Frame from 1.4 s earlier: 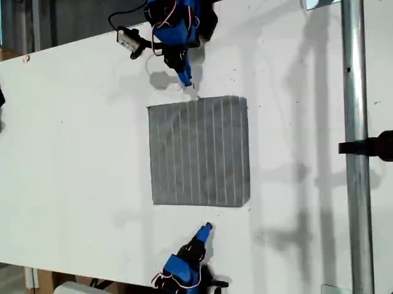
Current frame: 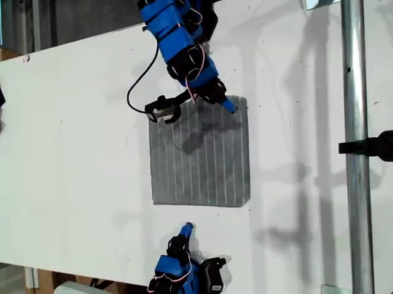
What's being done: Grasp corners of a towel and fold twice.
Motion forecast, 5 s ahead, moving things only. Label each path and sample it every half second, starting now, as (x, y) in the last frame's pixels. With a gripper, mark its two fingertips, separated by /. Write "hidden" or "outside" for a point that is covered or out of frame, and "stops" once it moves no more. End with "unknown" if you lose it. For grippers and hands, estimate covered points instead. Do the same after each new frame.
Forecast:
gray striped towel: (200, 153) (200, 153) (199, 153) (198, 152) (198, 152) (198, 152) (198, 152) (202, 153) (209, 155) (186, 155) (185, 154)
robot's left gripper: (191, 221)/(191, 221) (191, 221)/(191, 221) (191, 221)/(191, 221) (196, 223)/(196, 223) (221, 205)/(214, 212) (230, 203)/(217, 215) (237, 196)/(228, 207) (241, 195)/(240, 195) (241, 203)/(241, 203) (182, 196)/(182, 197) (179, 199)/(179, 199)
robot's right gripper: (219, 95)/(228, 107) (226, 96)/(240, 112) (226, 94)/(233, 103) (227, 100)/(227, 100) (227, 101)/(227, 101) (228, 102)/(228, 102) (228, 102)/(228, 102) (231, 104)/(231, 104) (232, 102)/(233, 102) (172, 105)/(172, 106) (174, 105)/(175, 105)

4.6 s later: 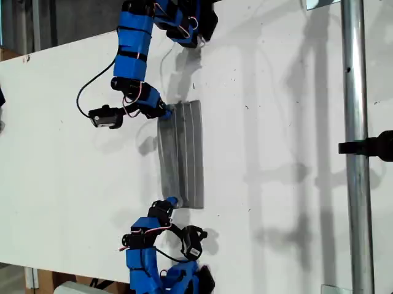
gray striped towel: (181, 155) (186, 154) (187, 155) (188, 155) (189, 155) (189, 153) (189, 116) (189, 122) (189, 127) (190, 133) (190, 134)
robot's left gripper: (177, 196)/(176, 197) (185, 199)/(185, 200) (196, 208)/(195, 215) (201, 229)/(200, 240) (209, 226)/(208, 233) stops
robot's right gripper: (165, 107)/(166, 107) (181, 103)/(181, 103) (190, 93)/(194, 102) (186, 71)/(191, 84) (180, 90)/(181, 107) (183, 101)/(185, 115) (183, 63)/(183, 64) (182, 97)/(182, 98) (187, 135)/(187, 138) (173, 123)/(175, 132) (177, 82)/(177, 84)

